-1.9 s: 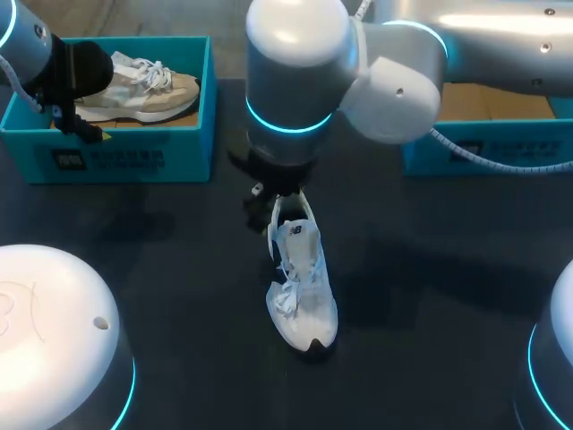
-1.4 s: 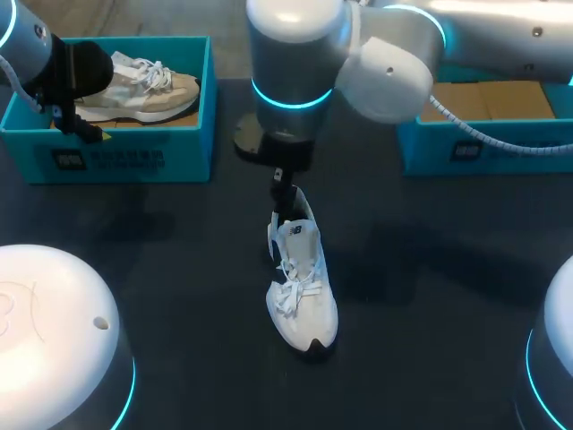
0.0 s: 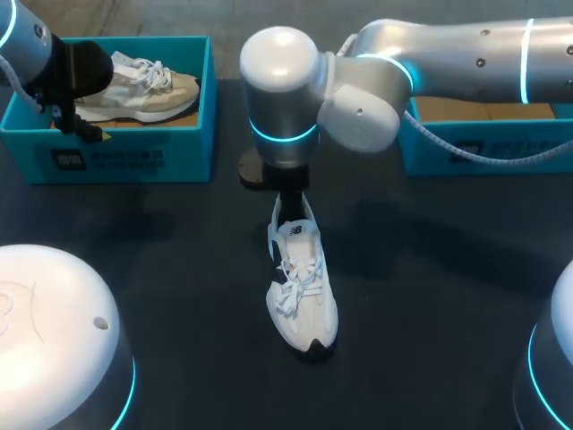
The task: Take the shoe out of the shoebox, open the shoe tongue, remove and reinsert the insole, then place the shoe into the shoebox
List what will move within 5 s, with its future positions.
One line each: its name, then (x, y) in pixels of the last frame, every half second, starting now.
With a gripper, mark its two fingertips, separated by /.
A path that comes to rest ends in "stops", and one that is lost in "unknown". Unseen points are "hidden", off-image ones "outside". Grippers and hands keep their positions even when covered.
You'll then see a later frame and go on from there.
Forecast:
white sneaker: (303, 271) (301, 268) (307, 240) (312, 219) (316, 202) (316, 202) (321, 198) (333, 186) (360, 165) (381, 150) (391, 143)
robot's right gripper: (294, 214)/(294, 198) (295, 205)/(295, 199) (296, 175)/(297, 169) (298, 134)/(299, 128) (305, 122)/(306, 116) (305, 122)/(306, 116) (305, 122)/(306, 116) (314, 116)/(314, 109) (351, 90)/(352, 83) (377, 75)/(377, 69) (379, 71)/(379, 65)

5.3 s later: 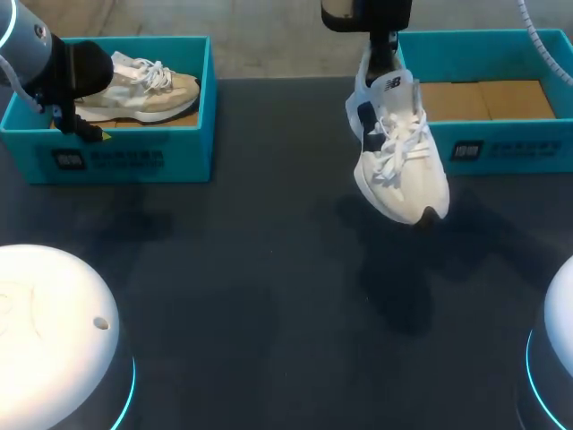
white sneaker: (397, 138) (397, 138) (397, 138) (397, 138) (397, 138) (397, 138) (398, 136) (399, 134) (401, 131) (429, 119) (456, 107)
robot's right gripper: (379, 71)/(379, 65) (379, 71)/(379, 65) (379, 71)/(379, 65) (379, 71)/(379, 65) (379, 71)/(379, 65) (379, 71)/(379, 65) (379, 71)/(379, 65) (379, 71)/(379, 65) (388, 67)/(388, 62) (420, 54)/(419, 49) (444, 49)/(444, 44)

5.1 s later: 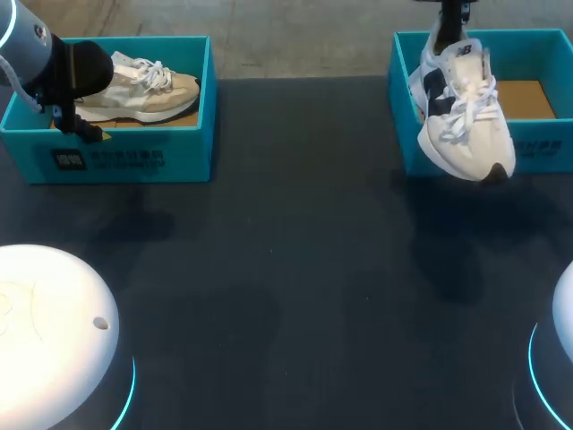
white sneaker: (462, 105) (493, 100) (524, 95) (541, 91) (553, 86) (557, 85) (559, 84) (569, 79) (552, 68) (535, 60) (522, 59)
robot's right gripper: (444, 49)/(444, 44) (476, 46)/(476, 41) (507, 47)/(507, 43) (522, 39)/(522, 34) (544, 33)/(543, 28) (543, 34)/(543, 29) (545, 35)/(545, 30) (571, 35)/(571, 31) outside outside outside

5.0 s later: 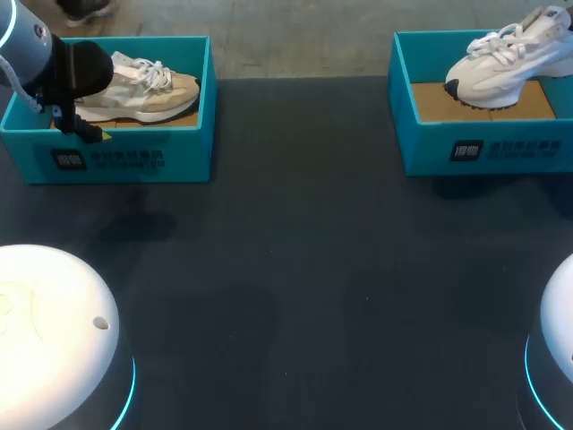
white sneaker: (522, 59) (517, 60) (512, 61) (509, 63) (511, 66) (512, 72) (510, 80) (505, 86) (506, 89) (504, 92) (503, 96)

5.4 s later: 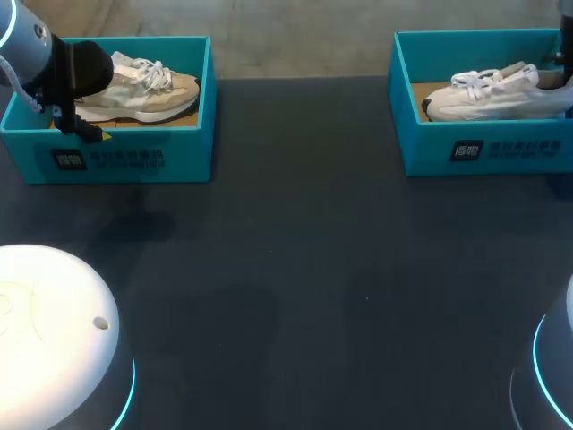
white sneaker: (501, 99) (500, 106) (499, 112) (498, 117) (498, 121) (501, 118) (502, 114) (495, 116) (493, 123) stops
robot's right gripper: outside outside (569, 115)/outside (568, 119)/outside (565, 126)/(571, 126) (563, 118)/outside (570, 106)/outside (562, 118)/(566, 117) (561, 126)/(565, 126) (553, 123)/outside (556, 110)/outside

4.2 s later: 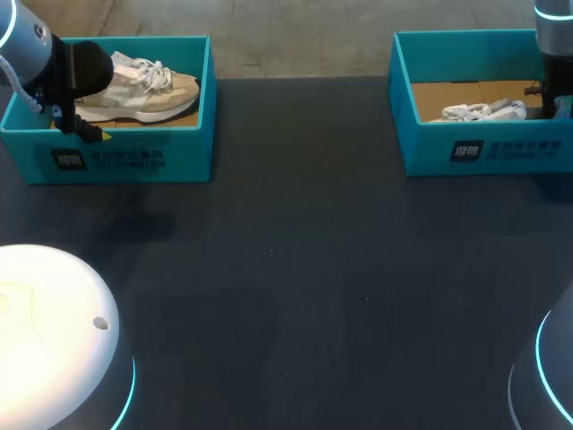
robot's left gripper: (101, 91)/(106, 136) (101, 91)/(106, 136) (101, 91)/(106, 136) (101, 91)/(106, 136) (101, 91)/(106, 136) (101, 91)/(106, 136) (101, 91)/(106, 136) (75, 77)/(90, 120) (62, 61)/(81, 100) (51, 52)/(77, 84) (54, 48)/(69, 86)
robot's right gripper: (555, 127)/(569, 126) (555, 118)/outside (557, 102)/outside (548, 95)/outside (530, 98)/outside (523, 102)/(571, 97) stops

